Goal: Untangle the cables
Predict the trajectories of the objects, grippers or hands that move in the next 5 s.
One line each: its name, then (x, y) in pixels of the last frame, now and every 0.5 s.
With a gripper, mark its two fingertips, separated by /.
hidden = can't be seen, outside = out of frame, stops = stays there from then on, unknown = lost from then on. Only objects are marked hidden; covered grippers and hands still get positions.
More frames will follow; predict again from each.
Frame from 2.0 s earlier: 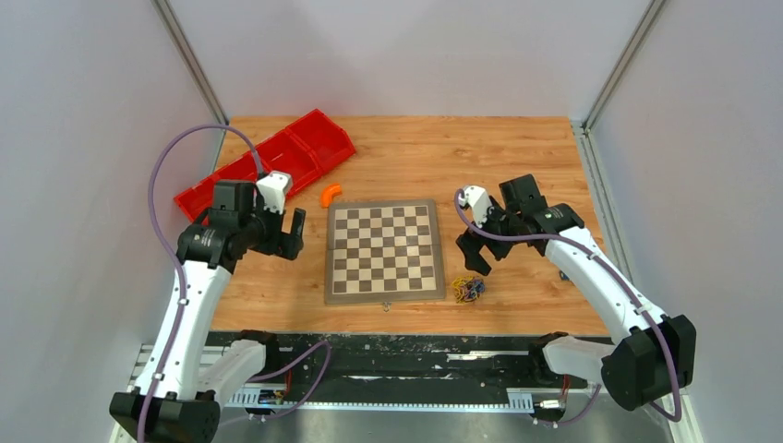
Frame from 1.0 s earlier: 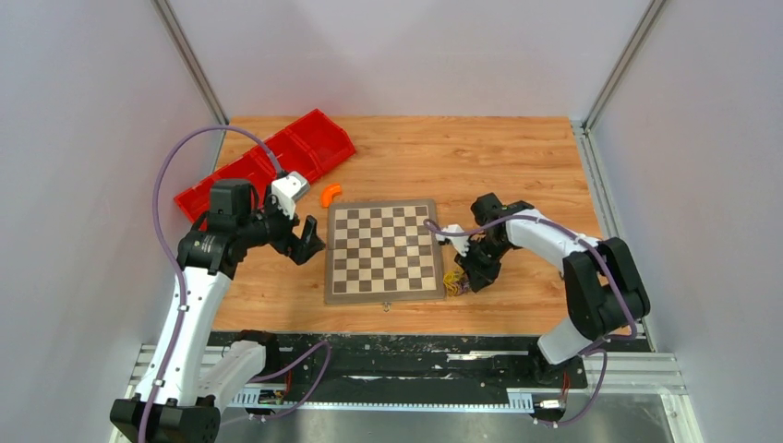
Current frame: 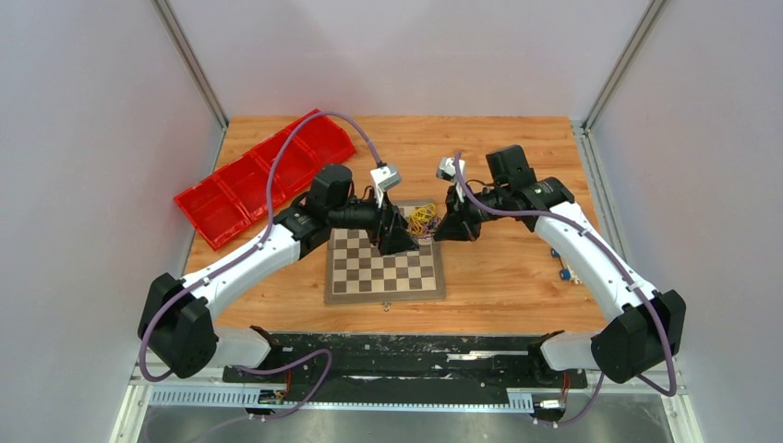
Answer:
yellow cable: (421, 220) (423, 220) (393, 204) (340, 194) (288, 189) (341, 249) (343, 251) stops
yellow cable: (423, 220) (428, 221) (445, 212) (484, 204) (515, 196) (438, 209) (397, 211) (367, 199) (304, 192) (315, 217) (354, 247)
blue cable: (429, 226) (430, 232) (446, 215) (482, 202) (515, 194) (449, 196) (418, 199) (425, 199) (432, 211) (440, 220) (421, 235)
blue cable: (429, 226) (430, 232) (443, 215) (480, 203) (513, 195) (445, 203) (414, 208) (419, 205) (427, 215) (422, 227) (413, 238)
black cable: (428, 226) (431, 234) (458, 218) (492, 214) (507, 212) (444, 213) (420, 214) (443, 204) (479, 200) (457, 204) (418, 209)
thin brown cable: (426, 225) (428, 231) (424, 214) (421, 203) (404, 195) (390, 243) (381, 242) (383, 242) (385, 248) (388, 244) (393, 245)
robot's left gripper: (409, 226)/(420, 246) (420, 224)/(425, 233) (386, 210)/(386, 210) (336, 195)/(336, 195) (283, 192)/(283, 192) (317, 202)/(334, 217) (393, 213)/(401, 227) (329, 192)/(329, 192) (270, 197)/(270, 197) (283, 208)/(299, 217) (367, 200)/(377, 229)
robot's right gripper: (434, 237)/(435, 236) (436, 244)/(436, 243) (484, 220)/(485, 219) (520, 213)/(521, 213) (543, 205)/(544, 204) (469, 207)/(470, 206) (433, 212)/(433, 211) (495, 196)/(496, 196) (528, 195)/(529, 195) (489, 196)/(489, 196) (438, 195)/(438, 194)

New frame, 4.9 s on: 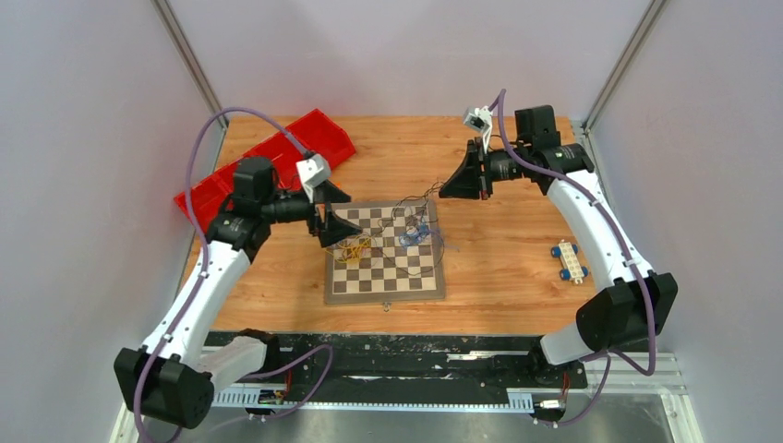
yellow cable: (356, 247) (346, 245) (345, 244) (340, 242) (340, 242) (338, 241) (321, 227) (330, 242) stops
blue cable: (422, 234) (419, 239) (415, 243) (402, 240) (400, 243) (422, 235) (459, 233) (419, 220) (408, 229) (386, 209) (378, 196)
blue cable: (414, 236) (412, 243) (410, 247) (401, 249) (399, 251) (408, 248) stops
black cable: (417, 208) (419, 208) (412, 196) (386, 178) (381, 174) (357, 169) (283, 154) (322, 245) stops
thin brown cable: (393, 245) (393, 246) (391, 244) (382, 237) (383, 237) (394, 233) (422, 237) (396, 230) (387, 230) (373, 217) (366, 209)
robot's left gripper: (350, 199)/(362, 227) (413, 203)/(422, 229) (417, 207)/(417, 207) (406, 189)/(406, 189) (402, 186)/(402, 186) (344, 162)/(344, 162) (297, 141)/(297, 141) (353, 183)/(367, 205) (402, 213)/(404, 224) (370, 196)/(370, 196) (352, 190)/(352, 190)
robot's right gripper: (440, 193)/(440, 192) (431, 201)/(431, 200) (434, 217)/(440, 196) (411, 232)/(419, 211) (388, 229)/(391, 223) (434, 217)/(435, 216) (463, 220)/(463, 219) (420, 202)/(420, 201) (402, 220)/(402, 219) (439, 214)/(439, 213) (423, 218)/(426, 201)

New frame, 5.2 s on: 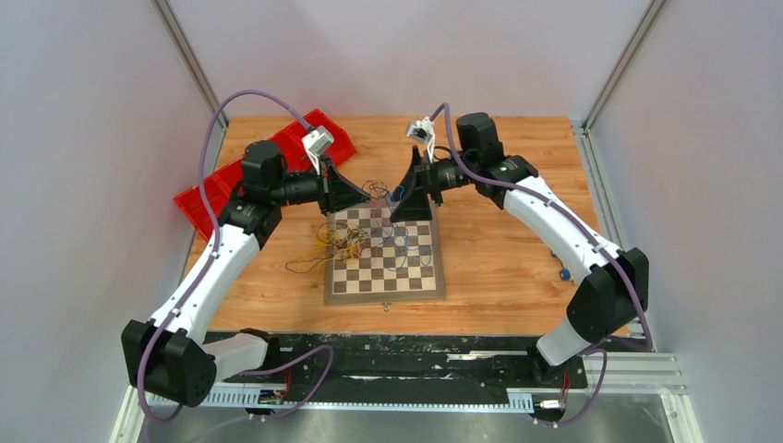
blue cable: (394, 201) (434, 196) (489, 197) (466, 183) (431, 206) (412, 240) (356, 153) (320, 125) (321, 136) (325, 145) (325, 146)
thin brown cable: (372, 212) (364, 194) (340, 199) (369, 240) (380, 248) stops
robot's left gripper: (371, 197)/(371, 197) (330, 176)/(330, 176) (293, 167)/(293, 167) (322, 182)/(339, 200) (390, 193)/(393, 221) (407, 220)/(407, 220) (349, 130)/(349, 130) (305, 89)/(305, 89) (306, 109)/(316, 107) (301, 124)/(327, 132) (341, 204)/(352, 213)
robot's right gripper: (391, 217)/(392, 199) (448, 199)/(449, 199) (512, 187)/(513, 186) (474, 170)/(474, 170) (411, 221)/(411, 221) (407, 231)/(406, 229) (441, 208)/(450, 194) (450, 213)/(464, 200) (453, 214)/(466, 201) (445, 219)/(458, 208) (423, 232)/(433, 224)

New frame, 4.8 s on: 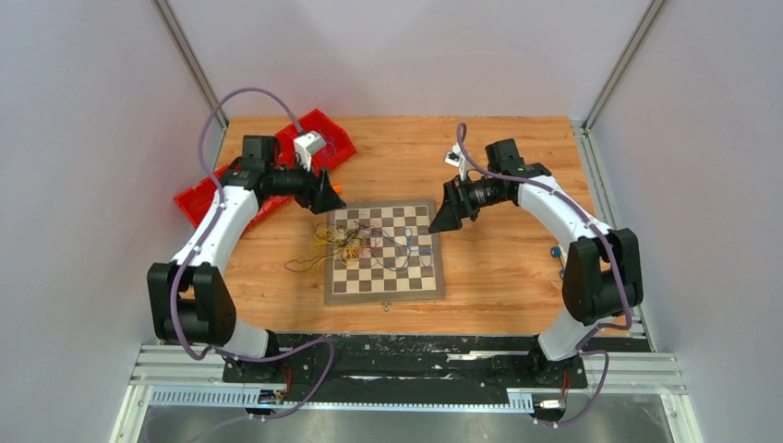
blue cable: (409, 248) (409, 248) (409, 248) (409, 248) (409, 248) (409, 248) (406, 231) (399, 168) (407, 148) (413, 129) (403, 183)
thin brown cable: (380, 248) (380, 248) (380, 248) (380, 248) (380, 248) (380, 248) (377, 238) (376, 225) (384, 242) (394, 259) (397, 259)
robot's left gripper: (332, 193)/(346, 204) (348, 208)/(360, 217) (335, 201)/(349, 213) (329, 190)/(345, 213) (340, 196)/(354, 223) (338, 203)/(354, 227) (339, 210)/(352, 239) (349, 190)/(361, 225) (395, 176)/(405, 205) (364, 224)/(375, 238) (356, 166)/(366, 208)
robot's right gripper: (429, 229)/(439, 221) (407, 247)/(420, 236) (407, 244)/(409, 242) (421, 178)/(422, 177) (408, 210)/(417, 200) (402, 243)/(411, 237) (400, 214)/(401, 213) (401, 135)/(401, 133) (402, 120)/(403, 118) (435, 77)/(437, 76) (404, 158)/(405, 156)

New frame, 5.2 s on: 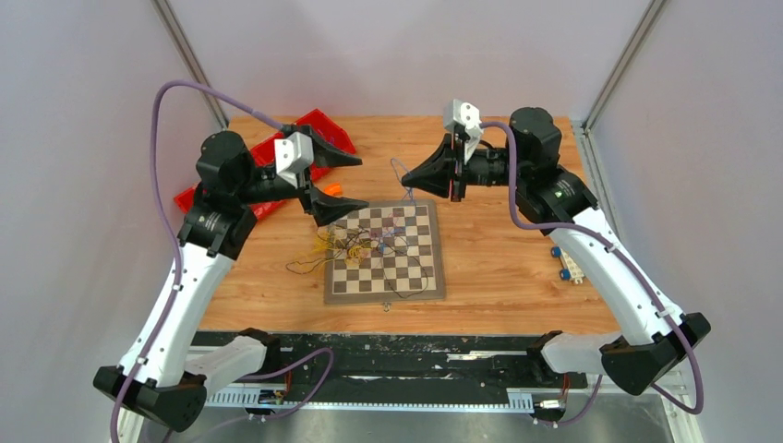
blue cable: (400, 201) (396, 222) (390, 215) (366, 171) (345, 157) (325, 142) (321, 138) stops
robot's left gripper: (362, 162)/(369, 202) (383, 183)/(384, 209) (389, 195)/(389, 195) (346, 120)/(346, 120) (304, 93)/(304, 93) (321, 111)/(321, 111) (302, 117)/(326, 123) (296, 188)/(314, 200) (290, 245)/(299, 256) (299, 232)/(306, 242) (309, 226)/(319, 230)
robot's right gripper: (401, 181)/(402, 179) (396, 210)/(395, 209) (391, 212)/(390, 206) (413, 181)/(430, 146) (442, 166)/(464, 140) (443, 173)/(465, 150) (439, 185)/(459, 166) (390, 234)/(404, 219) (351, 246)/(360, 235) (350, 251)/(357, 245) (354, 256)/(361, 251)

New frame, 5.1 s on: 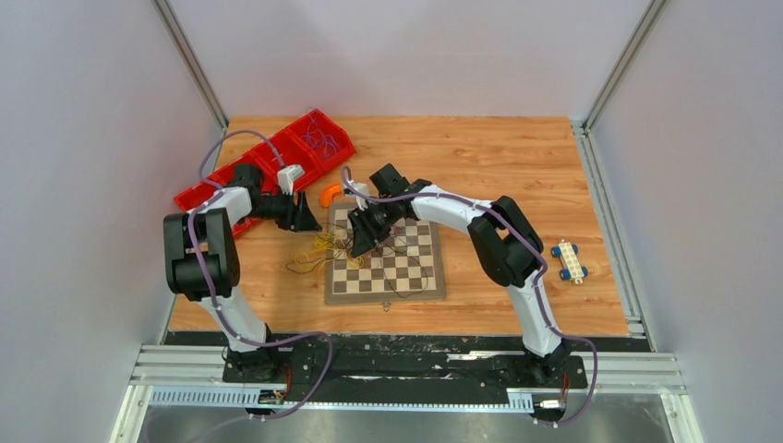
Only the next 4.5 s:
yellow cable: (357, 258) (363, 260) (370, 257) (377, 252) (383, 248) (383, 248) (383, 251) (384, 255) (384, 255) (394, 261)
yellow cable: (325, 245) (326, 249) (332, 244) (340, 234) (348, 226) (351, 224) (348, 219) (349, 218) (359, 222) (389, 251)
black cable: (324, 251) (321, 245) (327, 224) (338, 197) (349, 173) (343, 140) (319, 93) (312, 85) (309, 82) (292, 108)
thin brown cable: (398, 259) (401, 259) (407, 259) (413, 259) (418, 259) (418, 259) (418, 259) (418, 259) (418, 259) (435, 265)
robot's left gripper: (313, 226)/(322, 228) (325, 221)/(325, 221) (289, 108)/(289, 108) (291, 87)/(291, 87) (335, 115)/(335, 115) (335, 102)/(335, 102) (278, 27)/(278, 27) (283, 32)/(283, 32) (281, 26)/(281, 26) outside
robot's right gripper: (354, 256)/(361, 251) (361, 259)/(367, 253) (372, 263)/(378, 256) (383, 247)/(397, 230) (368, 182)/(380, 150) (359, 195)/(362, 191) (386, 243)/(388, 241) (355, 220)/(368, 200) (318, 208)/(327, 197) (358, 248)/(359, 247)

